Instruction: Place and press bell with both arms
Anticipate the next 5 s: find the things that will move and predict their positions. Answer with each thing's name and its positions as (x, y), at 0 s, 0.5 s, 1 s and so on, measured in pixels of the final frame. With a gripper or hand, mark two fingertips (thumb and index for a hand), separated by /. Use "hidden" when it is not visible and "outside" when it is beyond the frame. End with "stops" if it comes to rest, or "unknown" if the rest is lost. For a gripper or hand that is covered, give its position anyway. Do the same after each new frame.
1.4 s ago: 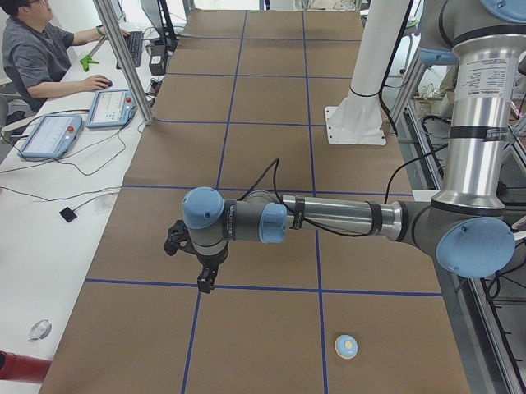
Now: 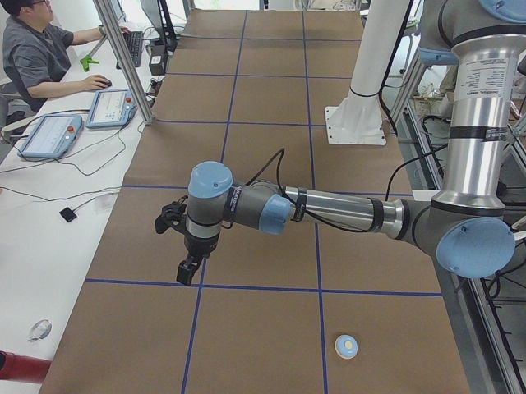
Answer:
robot's left gripper: (186, 283)/(204, 258) (181, 283)/(196, 257) (192, 282)/(205, 255) (207, 288)/(220, 261) (246, 313)/(254, 285) (299, 338)/(303, 308) (334, 354)/(335, 323) (347, 364)/(348, 333) (348, 359)/(350, 328) stops
robot's right gripper: (264, 8)/outside (266, 9)/(265, 0) (267, 9)/(266, 1) (268, 10)/(268, 2) (272, 12)/(272, 3) stops

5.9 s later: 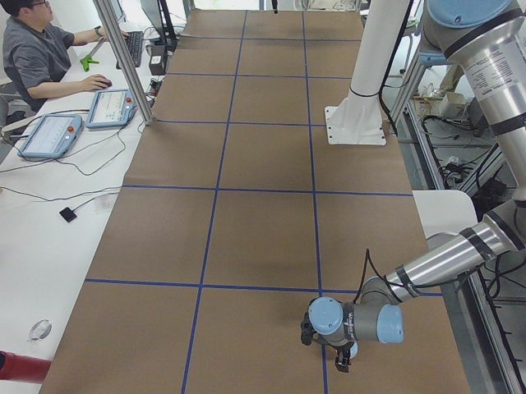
small blue call bell: (346, 346) (346, 346) (346, 346) (346, 346) (343, 343) (335, 335) (328, 328) (302, 303) (253, 258) (204, 213) (209, 165)
robot's left gripper: (348, 362)/(351, 332) (348, 362)/(350, 332) (343, 360)/(346, 331) (344, 361)/(347, 333) (345, 361)/(348, 334) (345, 358)/(348, 336) (338, 344)/(342, 324) (296, 319)/(303, 300) (240, 275)/(250, 259) (199, 223)/(210, 210) (203, 170)/(212, 160)
robot's right gripper: (274, 13)/(273, 5) (274, 13)/(274, 5) (274, 13)/(274, 5) (274, 13)/(274, 5) (274, 13)/(274, 5) (274, 13)/(274, 5) (274, 13)/(273, 5) (272, 12)/(272, 4) (270, 11)/(270, 3) (268, 9)/(267, 1) (264, 7)/outside

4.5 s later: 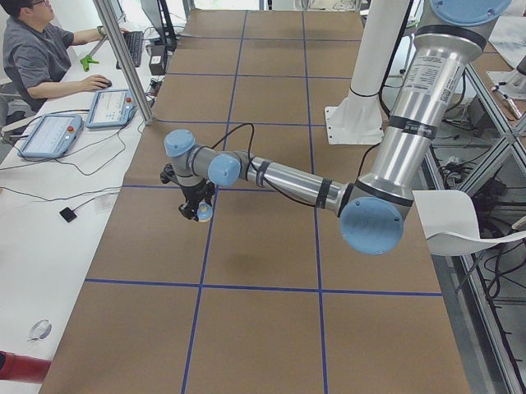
small blue call bell: (203, 213) (209, 164) (228, 137) (248, 113) (251, 115) (254, 117) (255, 119) stops
human hand on the right: (121, 34)/(129, 31) (121, 34)/(130, 31) (121, 34)/(129, 31) (121, 34)/(129, 31) (117, 41)/(124, 41) (113, 47)/(118, 51) (113, 48)/(118, 52) (116, 44)/(122, 46) (119, 40)/(126, 40) stops
robot's left gripper: (198, 222)/(210, 209) (203, 170)/(213, 159) (227, 133)/(234, 123) (246, 119)/(251, 111) (255, 121)/(259, 113) (253, 123)/(258, 116) (252, 126)/(257, 119) (248, 125)/(255, 115) (229, 115)/(237, 104) (206, 112)/(218, 102) (199, 158)/(213, 144)
robot's right gripper: (268, 9)/(267, 0) (264, 7)/outside (261, 6)/outside (255, 4)/outside (255, 6)/outside (255, 7)/outside (256, 7)/outside (256, 7)/outside (255, 7)/outside (252, 6)/(248, 1) (248, 15)/(245, 10)

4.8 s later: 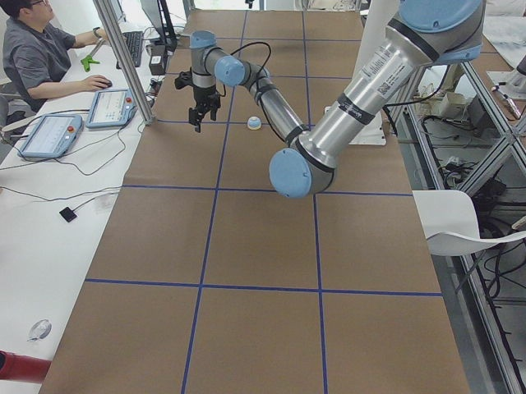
human hand on the right: (120, 39)/(127, 39) (116, 43)/(122, 44) (113, 46)/(118, 50) (112, 46)/(117, 51) (113, 44)/(119, 47) (114, 42)/(120, 43) (117, 39)/(124, 39) (120, 36)/(129, 34) stops
robot's left gripper: (198, 131)/(213, 121) (209, 200)/(220, 181) (237, 276)/(245, 247) (263, 305)/(268, 273) (269, 309)/(274, 277) stops
robot's right gripper: (249, 9)/(245, 4) (248, 30)/(245, 25) (253, 60)/(251, 54) (264, 84)/(263, 75) (262, 110)/(263, 101) (260, 117)/(260, 117) (259, 118)/(259, 118) (254, 119)/(254, 119) stops

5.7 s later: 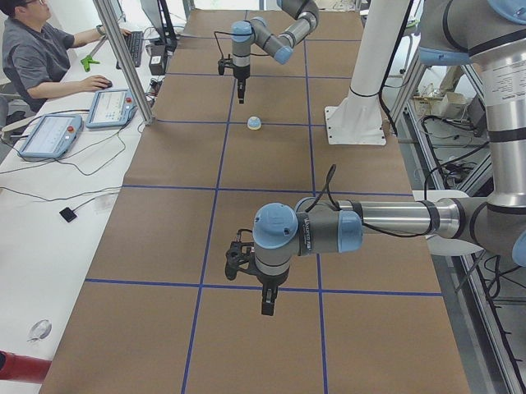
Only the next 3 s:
robot's left gripper: (268, 308)/(273, 276) (267, 307)/(272, 275) (260, 303)/(264, 271) (260, 307)/(263, 275) (259, 310)/(263, 277) (254, 305)/(258, 273) (254, 304)/(258, 272)
robot's right gripper: (243, 106)/(244, 99) (233, 69)/(231, 59) (236, 35)/(232, 26) (252, 10)/(249, 1) (265, 3)/outside (268, 4)/outside (269, 4)/outside

